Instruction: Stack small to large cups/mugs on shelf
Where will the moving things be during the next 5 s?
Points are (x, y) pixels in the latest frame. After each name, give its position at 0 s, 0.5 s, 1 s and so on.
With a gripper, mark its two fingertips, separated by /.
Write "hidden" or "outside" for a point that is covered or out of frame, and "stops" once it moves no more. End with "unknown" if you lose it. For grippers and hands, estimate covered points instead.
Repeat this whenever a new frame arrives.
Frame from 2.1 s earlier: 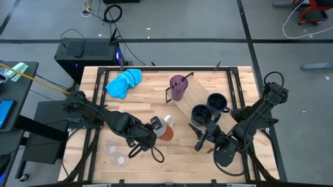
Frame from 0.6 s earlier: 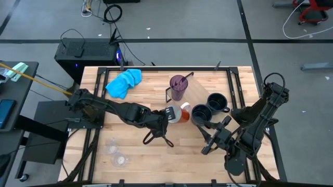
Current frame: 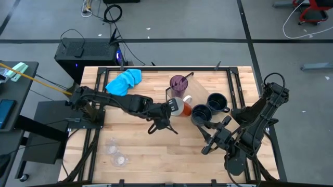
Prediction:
robot's right gripper: (197, 124)/(201, 119) (197, 124)/(201, 119) (197, 124)/(201, 119) (197, 125)/(201, 119) (197, 124)/(200, 119) (191, 119)/(195, 115) (186, 103)/(189, 99) (197, 99)/(200, 93) (196, 96)/(200, 88) (194, 96)/(198, 89) (192, 99)/(195, 92)

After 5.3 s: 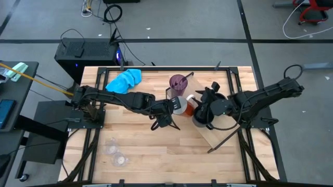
robot's left gripper: (174, 108)/(173, 108) (174, 107)/(173, 108) (176, 107)/(173, 108) (176, 107)/(173, 109) (176, 108)/(174, 110) (175, 107)/(173, 109) (171, 113)/(169, 117) (175, 116)/(175, 118) (178, 113)/(177, 116) (179, 111)/(178, 115) (179, 107)/(178, 111)
robot's right gripper: (192, 98)/(195, 91) (191, 95)/(193, 91) (193, 93)/(193, 92) (193, 93)/(193, 92) (194, 92)/(194, 91) (195, 92)/(195, 91) stops

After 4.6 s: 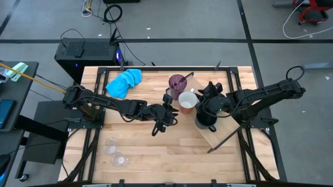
robot's left gripper: (179, 111)/(178, 115) (179, 107)/(178, 110) (178, 103)/(178, 107) (178, 104)/(178, 107) (178, 104)/(177, 107) (178, 104)/(178, 107) (179, 105)/(178, 107) (179, 103)/(179, 106) (179, 106)/(178, 108) (172, 111)/(171, 112) (164, 122)/(164, 122)
robot's right gripper: (195, 94)/(198, 90) (196, 93)/(199, 90) (197, 96)/(200, 93) (202, 96)/(205, 93) (201, 84)/(202, 82) (196, 82)/(197, 81) (193, 86)/(194, 84) (197, 90)/(198, 89) (201, 86)/(202, 85) (203, 102)/(204, 101) (206, 107)/(207, 105)

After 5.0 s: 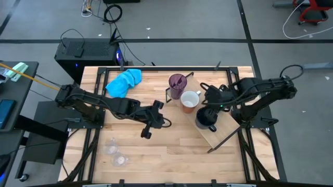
robot's left gripper: (164, 122)/(164, 122) (158, 125)/(157, 125) (151, 124)/(151, 124) (152, 123)/(151, 124) (152, 123)/(152, 124) (152, 123)/(152, 124) (152, 123)/(152, 124) (152, 123)/(152, 123) (153, 123)/(153, 124) stops
robot's right gripper: (206, 107)/(207, 105) (203, 113)/(207, 106) (209, 111)/(213, 104) (209, 110)/(213, 104) (206, 110)/(210, 103) (203, 108)/(207, 101) (202, 107)/(206, 101) (202, 108)/(206, 102) (202, 107)/(206, 101) (205, 110)/(208, 104) (211, 126)/(214, 120)

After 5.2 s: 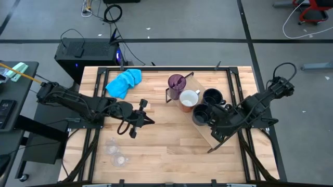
robot's right gripper: (211, 129)/(214, 124) (209, 133)/(212, 128) (210, 130)/(213, 126) (213, 127)/(216, 122) (217, 129)/(219, 124) (214, 114)/(217, 111) (210, 98)/(212, 95) (209, 97)/(211, 95) (211, 100)/(213, 98) (211, 104)/(213, 102) (212, 106)/(213, 105)

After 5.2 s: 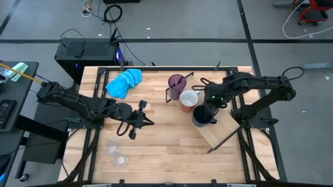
small clear glass cup: (120, 159) (120, 159) (120, 159) (120, 159) (120, 159) hidden hidden hidden hidden hidden (148, 150)
robot's left gripper: (154, 123)/(154, 124) (147, 133)/(147, 133) (129, 143)/(128, 144) (121, 150)/(119, 154) (123, 149)/(120, 155) (124, 149)/(121, 155) (134, 148)/(130, 153) (135, 146)/(132, 150) (133, 144)/(132, 147) (134, 146)/(134, 146) (148, 143)/(148, 143)
robot's right gripper: (212, 104)/(213, 103) (198, 103)/(199, 102) (183, 117)/(184, 116) (176, 123)/(177, 121) (177, 123)/(177, 122) (177, 123)/(177, 122) (177, 123)/(177, 121) (177, 122)/(177, 121) (178, 123)/(178, 122) (178, 124)/(178, 122) (179, 133)/(179, 132)

